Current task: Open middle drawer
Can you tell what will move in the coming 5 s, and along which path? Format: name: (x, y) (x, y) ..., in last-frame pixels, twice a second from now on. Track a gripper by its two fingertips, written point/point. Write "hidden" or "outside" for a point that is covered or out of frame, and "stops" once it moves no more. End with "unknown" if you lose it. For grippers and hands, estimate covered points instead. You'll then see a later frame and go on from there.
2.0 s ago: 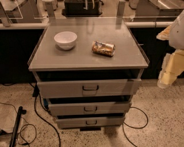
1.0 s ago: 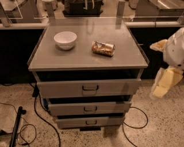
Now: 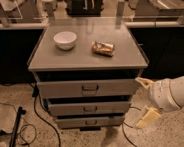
robot gripper: (136, 79)/(136, 127) (133, 82)/(134, 129) (125, 92)/(126, 136) (122, 97)/(124, 138) (120, 100)/(121, 138) (118, 103)/(118, 138) (116, 102)/(116, 137) (115, 100)/(114, 132) (112, 98)/(112, 128) (111, 98)/(111, 128) (110, 98)/(110, 127)

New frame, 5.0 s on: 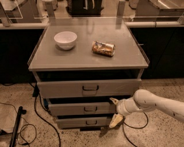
gray drawer with black handle: (90, 105) (90, 105) (90, 105) (90, 105) (90, 105) (90, 107) (90, 111) stops
robot gripper: (110, 98)/(110, 127) (111, 98)/(110, 126) (111, 98)/(110, 125) (111, 99)/(109, 125) (111, 100)/(109, 124) (110, 102)/(108, 116) (109, 108)/(108, 113) (109, 109)/(108, 114) (109, 109)/(108, 114) (109, 109)/(108, 114) (111, 108)/(111, 123)

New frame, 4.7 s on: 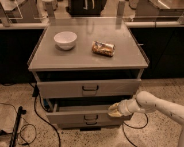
gray drawer with black handle: (90, 111) (90, 112) (90, 113) (90, 115) (90, 116) (90, 116) (90, 118) (90, 120) (90, 121) (90, 122) (90, 125)
robot gripper: (108, 109)/(108, 114) (112, 108)/(112, 128) (114, 108)/(113, 133) (114, 108)/(113, 133) (115, 109)/(114, 133) (116, 107)/(115, 135) (117, 112)/(118, 141) (117, 118)/(119, 144) (116, 121)/(114, 138) (115, 126)/(115, 134) (116, 131)/(116, 138)

